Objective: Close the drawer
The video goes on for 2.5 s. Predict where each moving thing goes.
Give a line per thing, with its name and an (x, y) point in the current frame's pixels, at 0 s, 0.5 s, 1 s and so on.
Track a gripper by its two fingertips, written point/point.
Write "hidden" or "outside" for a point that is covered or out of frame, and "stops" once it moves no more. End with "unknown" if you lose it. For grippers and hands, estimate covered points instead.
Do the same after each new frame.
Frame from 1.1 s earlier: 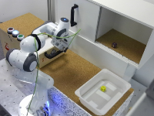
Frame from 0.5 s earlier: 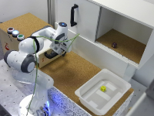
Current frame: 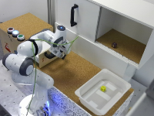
wooden drawer with black handle: (45, 48) (45, 48) (44, 47) (41, 44) (37, 41) (34, 38)
gripper: (64, 53)/(57, 49) (61, 52)/(58, 50) (59, 50)/(57, 49) (55, 47)/(54, 47) (50, 44)/(48, 43) (47, 42)/(44, 41)

